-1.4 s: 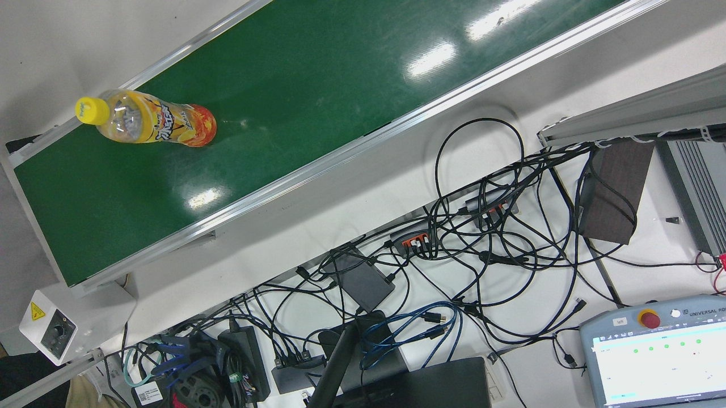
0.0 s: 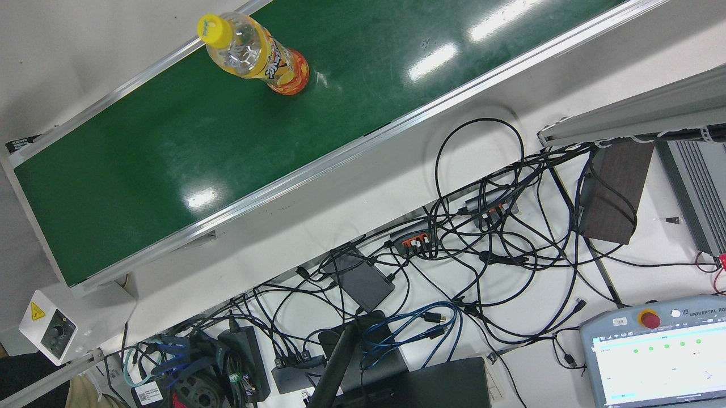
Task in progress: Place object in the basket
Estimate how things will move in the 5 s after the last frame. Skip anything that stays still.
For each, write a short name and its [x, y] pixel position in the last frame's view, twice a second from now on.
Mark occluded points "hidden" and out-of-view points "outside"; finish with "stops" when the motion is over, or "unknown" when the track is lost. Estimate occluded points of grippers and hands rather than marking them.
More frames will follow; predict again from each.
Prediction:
bottle with yellow cap: [256, 53] [302, 36] [349, 19] [395, 2] hidden hidden hidden hidden hidden hidden hidden

